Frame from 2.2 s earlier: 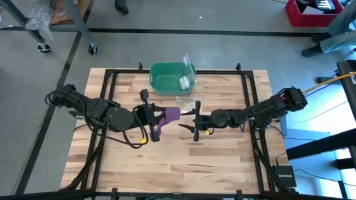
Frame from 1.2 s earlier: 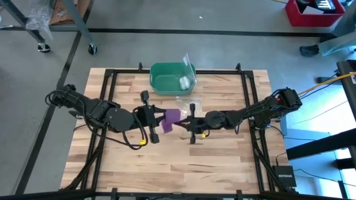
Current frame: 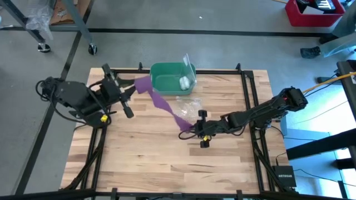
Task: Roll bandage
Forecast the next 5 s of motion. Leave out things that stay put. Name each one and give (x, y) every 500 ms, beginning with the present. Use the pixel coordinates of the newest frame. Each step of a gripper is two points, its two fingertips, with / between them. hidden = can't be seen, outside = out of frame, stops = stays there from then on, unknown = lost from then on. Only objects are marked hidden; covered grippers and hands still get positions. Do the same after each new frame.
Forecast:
purple bandage: (158, 100) (161, 110) (163, 119) (164, 127) (165, 130) (165, 129) (166, 129) (168, 128) (170, 128) (175, 127) (178, 132)
robot's left gripper: (144, 79)/(144, 81) (155, 95)/(155, 96) (161, 101)/(161, 102) (168, 119)/(169, 120) (169, 122)/(169, 123) (168, 120)/(169, 121) (169, 119)/(169, 121) (170, 120)/(170, 121) (168, 111)/(168, 111) (167, 102)/(167, 102) (168, 107)/(168, 108)
robot's right gripper: (190, 132)/(190, 128) (193, 122)/(192, 112) (182, 117)/(181, 108) (182, 119)/(181, 109) (178, 125)/(177, 116) (175, 131)/(172, 122) (170, 136)/(167, 127) (168, 133)/(167, 131) (171, 140)/(171, 140) (183, 154)/(183, 154) (179, 146)/(178, 146)

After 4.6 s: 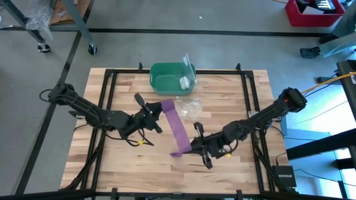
purple bandage: (176, 127) (179, 133) (174, 111) (175, 112) (176, 113) (176, 113) (176, 112) (175, 111) (176, 109) (175, 111) (175, 114)
robot's left gripper: (167, 101)/(167, 101) (169, 108)/(169, 108) (173, 112)/(173, 113) (174, 114)/(174, 115) (174, 112)/(174, 113) stops
robot's right gripper: (183, 155)/(183, 155) (177, 137)/(177, 137) (169, 96)/(169, 96) (161, 92)/(161, 90) (161, 102)/(162, 91) (166, 103)/(167, 92) (166, 101)/(166, 91) (171, 103)/(171, 92) (176, 98)/(176, 86) (171, 97)/(172, 85) (175, 103)/(176, 92)

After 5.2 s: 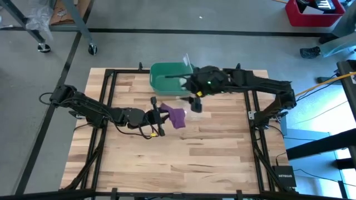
purple bandage: (175, 116) (175, 117) (176, 118) (176, 118) (178, 113) (177, 119) (177, 119) (179, 117) (175, 125) (169, 136) (172, 129)
robot's left gripper: (175, 111)/(175, 112) (174, 112)/(174, 113) (174, 112)/(175, 113) (174, 112)/(175, 113) (175, 118)/(175, 119) (174, 137)/(174, 138) (172, 131)/(172, 132) (172, 130)/(172, 131) (171, 134)/(171, 135) (172, 132)/(172, 133) (173, 123)/(174, 125)
robot's right gripper: (181, 100)/(182, 89) (192, 121)/(190, 110) (185, 125)/(184, 115) (180, 126)/(180, 123) (185, 109)/(185, 108) (189, 90)/(189, 89) (191, 98)/(192, 93) (201, 107)/(202, 96) (192, 100)/(193, 90) (198, 99)/(198, 88) (183, 120)/(182, 107)

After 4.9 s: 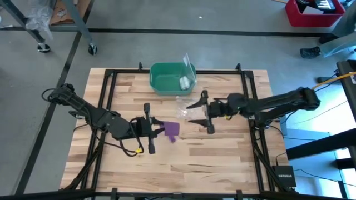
robot's left gripper: (173, 124)/(173, 125) (178, 120)/(178, 121) (179, 121)/(179, 122) (179, 125)/(179, 126) (170, 149)/(170, 150) (164, 141)/(164, 142) (173, 118)/(173, 120) stops
robot's right gripper: (187, 120)/(186, 107) (173, 132)/(171, 119) (171, 128)/(171, 116) (168, 123)/(168, 120) (179, 108)/(179, 108) (179, 111)/(179, 110) (177, 118)/(177, 114) (183, 124)/(182, 115) (176, 133)/(174, 124) (171, 129)/(171, 120) (170, 127)/(170, 125)

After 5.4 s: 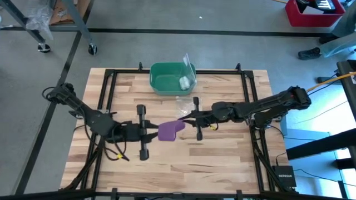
purple bandage: (169, 131) (165, 129) (167, 123) (170, 122) (174, 129) (176, 128) (178, 120) (178, 116) stops
robot's left gripper: (168, 129)/(168, 130) (154, 137)/(154, 138) (165, 114)/(165, 115) (163, 103)/(163, 104) (166, 107)/(167, 108) (173, 120)/(174, 121) (179, 129)/(179, 130) (183, 127)/(183, 127) (179, 117)/(179, 117) stops
robot's right gripper: (178, 119)/(178, 119) (181, 116)/(181, 116) (176, 129)/(176, 128) (180, 143)/(180, 143) (183, 152)/(183, 151) (181, 128)/(181, 128) (176, 96)/(176, 96) (173, 105)/(173, 99) (175, 106)/(176, 95) (179, 104)/(180, 93) (179, 110)/(179, 99)

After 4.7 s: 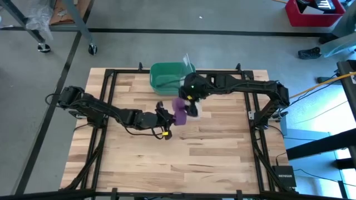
purple bandage: (180, 113) (179, 116) (179, 117) (179, 117) (178, 122) (177, 131) (176, 139) (177, 141) (178, 127) (179, 115) (179, 118)
robot's left gripper: (179, 118)/(180, 118) (179, 118)/(180, 118) (179, 118)/(180, 118) (179, 118)/(180, 118) (179, 120)/(179, 121) (178, 144)/(178, 144) (176, 143)/(176, 143) (176, 138)/(176, 139) (177, 120)/(177, 121) (178, 113)/(178, 113) (179, 116)/(179, 117)
robot's right gripper: (180, 109)/(180, 98) (182, 106)/(183, 95) (187, 110)/(187, 99) (182, 125)/(181, 112) (181, 116)/(180, 113) (187, 96)/(187, 95) (186, 105)/(186, 101) (196, 108)/(195, 97) (193, 114)/(192, 103) (188, 117)/(186, 107) (184, 114)/(183, 110)

